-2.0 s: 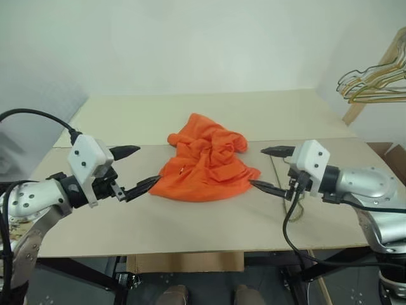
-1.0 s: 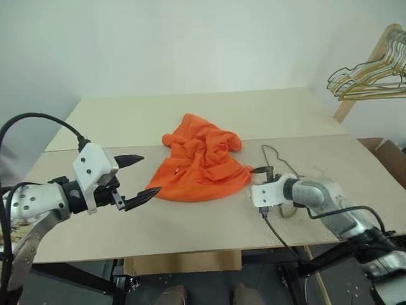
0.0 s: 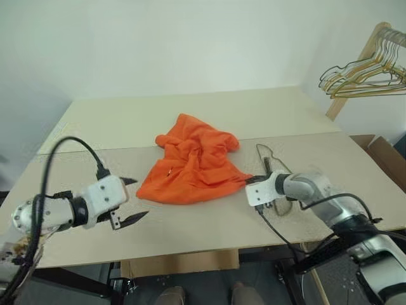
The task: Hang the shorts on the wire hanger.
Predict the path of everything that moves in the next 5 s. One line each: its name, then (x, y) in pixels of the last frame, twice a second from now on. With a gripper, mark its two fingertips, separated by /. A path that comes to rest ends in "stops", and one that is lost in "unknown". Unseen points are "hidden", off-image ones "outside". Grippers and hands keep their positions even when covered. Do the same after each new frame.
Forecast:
orange shorts: (193, 163) (191, 169) (188, 175) (187, 182) (184, 66) (184, 89) (174, 156) (165, 191) (174, 199) (181, 200) (176, 200)
green wire hanger: (277, 178) (273, 176) (269, 174) (267, 173) (261, 170) (246, 166) (238, 168) (235, 175) (245, 177) (252, 180) (251, 176)
left gripper: (138, 181)/(149, 212) (134, 193)/(141, 213) (130, 204)/(134, 215) (128, 210)/(129, 213) (109, 33)/(108, 39) (119, 44)/(121, 48) (114, 191)/(115, 194) (117, 256)/(117, 260) (114, 244)/(108, 269) (127, 184)/(129, 211) (156, 166)/(161, 192)
right gripper: (245, 180)/(246, 182) (246, 190)/(247, 193) (247, 200)/(248, 203) (249, 208)/(249, 211) (241, 28)/(242, 31) (244, 99)/(244, 102) (224, 162)/(224, 165) (223, 187)/(223, 189) (246, 188)/(251, 209) (274, 181)/(272, 207) (269, 180)/(265, 192)

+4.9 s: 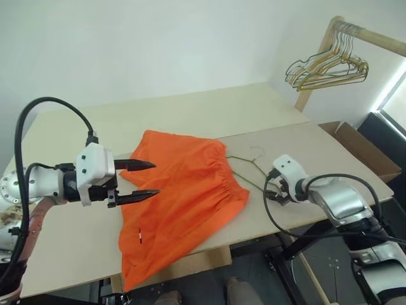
orange shorts: (176, 200) (177, 200) (179, 200) (169, 205) (155, 212) (148, 215) (147, 216) (147, 216) (153, 213) (159, 210) (163, 207)
green wire hanger: (251, 176) (254, 173) (271, 159) (244, 135) (225, 132) (216, 130) (216, 130) (198, 144) (197, 145) (197, 147) (215, 150)
left gripper: (156, 166)/(160, 191) (156, 168)/(161, 193) (159, 160)/(163, 186) (164, 116)/(175, 141) (173, 128)/(180, 151) (178, 149)/(180, 162) (180, 156)/(180, 159) (162, 157)/(161, 159) (161, 159)/(160, 161) (160, 160)/(160, 163) (158, 144)/(159, 160)
right gripper: (269, 179)/(264, 193) (271, 187)/(271, 190) (278, 185)/(279, 187) (270, 161)/(270, 163) (264, 150)/(264, 153) (258, 146)/(258, 149) (258, 142)/(258, 145) (256, 139)/(252, 172) (247, 151)/(244, 172) (237, 164)/(235, 172) (247, 180)/(246, 183)

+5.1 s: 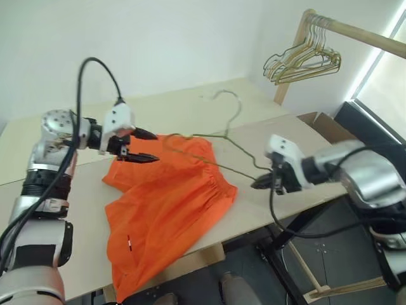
orange shorts: (164, 207) (166, 206) (171, 203) (168, 207) (163, 208) (166, 207) (170, 200) (162, 207) (166, 200) (160, 207) (163, 204)
green wire hanger: (221, 151) (270, 178) (261, 184) (257, 192) (254, 196) (257, 203) (241, 181) (236, 189) (238, 181) (228, 198) (233, 191)
left gripper: (158, 138)/(159, 159) (167, 150)/(170, 181) (174, 154)/(175, 188) (171, 160)/(173, 194) (171, 165)/(171, 198) (169, 165)/(170, 199) (167, 165)/(168, 200) (167, 166)/(168, 200) (166, 168)/(167, 202) (180, 186)/(180, 219) (178, 185)/(176, 217)
right gripper: (252, 184)/(251, 186) (282, 215)/(282, 218) (275, 221)/(275, 224) (279, 233)/(279, 236) (273, 235)/(273, 238) (280, 246)/(280, 248) (250, 212)/(250, 215) (247, 225)/(247, 227) (247, 214)/(247, 217) (244, 236)/(244, 238) (243, 223)/(243, 225)

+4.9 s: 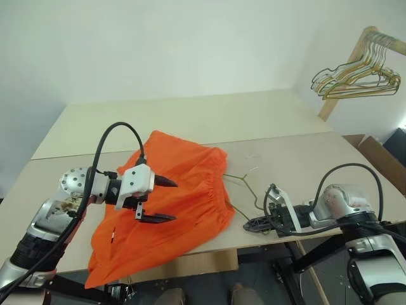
orange shorts: (162, 205) (164, 203) (164, 203) (165, 194) (159, 202) (151, 210) (146, 215) stops
green wire hanger: (233, 193) (233, 183) (227, 170) (222, 151) (206, 155) (198, 159) (196, 160) (194, 159) (193, 156) (195, 149) (196, 142)
left gripper: (178, 186)/(176, 218) (177, 182)/(176, 215) (176, 180)/(174, 213) (174, 180)/(173, 212) (159, 137)/(155, 174) (169, 130)/(161, 162) (164, 150)/(157, 169) (162, 157)/(159, 163) (162, 160)/(161, 162) (163, 161)/(162, 163) (162, 157)/(161, 159)
right gripper: (244, 226)/(244, 228) (239, 212)/(239, 215) (231, 196)/(231, 199) (228, 184)/(228, 186) (234, 181)/(233, 183) (234, 178)/(234, 180) (235, 178)/(234, 181) (233, 176)/(232, 178) (261, 160)/(251, 176) (261, 183)/(250, 198) (207, 200)/(204, 204)

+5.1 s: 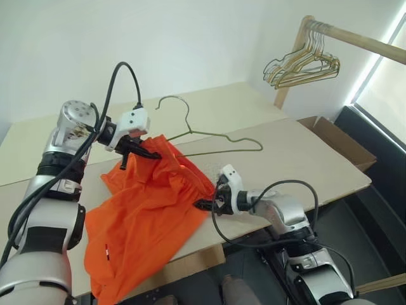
orange shorts: (145, 213) (146, 215) (175, 216) (180, 215) (180, 214) (180, 215) (187, 213) (190, 211) (193, 216) (222, 213) (292, 175)
green wire hanger: (197, 141) (195, 141) (184, 162) (181, 168) (181, 176) (181, 177) (188, 174) (190, 173) (195, 165) (251, 162) (339, 140)
left gripper: (162, 156)/(160, 158) (162, 155)/(160, 157) (152, 167)/(151, 169) (148, 171)/(147, 173) (145, 177)/(143, 179) (145, 180)/(144, 182) (154, 176)/(153, 178) (155, 174)/(154, 176) (161, 150)/(161, 175) (171, 100)/(178, 130) (202, 98)/(213, 128)
right gripper: (194, 202)/(193, 205) (204, 201)/(203, 204) (234, 192)/(234, 195) (239, 191)/(239, 193) (239, 193)/(239, 195) (249, 173)/(240, 192) (228, 177)/(226, 192) (223, 184)/(223, 187) (226, 189)/(226, 192) (265, 200)/(265, 203) (324, 175)/(324, 178)

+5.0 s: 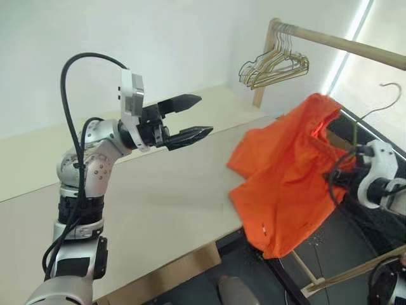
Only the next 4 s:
orange shorts: (292, 175) (352, 162) (360, 176) (368, 193) (374, 208) (360, 202) (346, 205) (362, 259) (362, 245)
green wire hanger: (339, 140) (403, 121) hidden hidden hidden hidden hidden hidden hidden
left gripper: (202, 98)/(213, 128) (207, 100)/(219, 126) (206, 90)/(220, 115) (203, 86)/(219, 110) (202, 82)/(218, 106) (185, 105)/(201, 128) (164, 130)/(181, 154) (144, 154)/(162, 181) (143, 154)/(162, 182)
right gripper: (324, 175)/(324, 178) (371, 149)/(371, 152) outside outside outside outside (292, 102)/(266, 121) (249, 148)/(240, 173) (248, 152)/(240, 177)

